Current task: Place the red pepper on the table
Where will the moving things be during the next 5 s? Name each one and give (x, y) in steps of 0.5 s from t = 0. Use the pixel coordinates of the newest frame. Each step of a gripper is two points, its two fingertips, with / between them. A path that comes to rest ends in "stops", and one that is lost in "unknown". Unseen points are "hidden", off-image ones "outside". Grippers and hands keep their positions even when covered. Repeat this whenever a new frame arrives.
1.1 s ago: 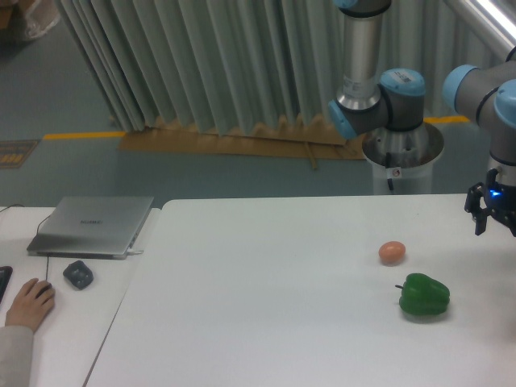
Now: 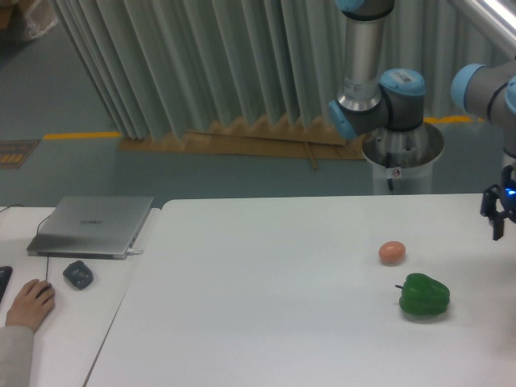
gripper: outside/(494, 239) outside outside outside outside outside outside outside outside outside outside

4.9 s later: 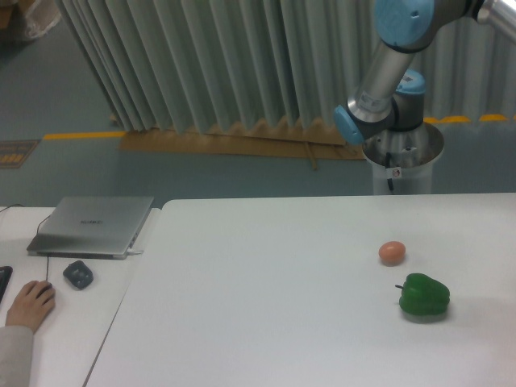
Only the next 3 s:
red bell pepper: hidden hidden hidden hidden (479, 272) (476, 278) (472, 285)
gripper: outside outside outside (514, 260)/(491, 246) (493, 278)/(473, 266) (488, 281)/(469, 268) (488, 290)/(468, 277)

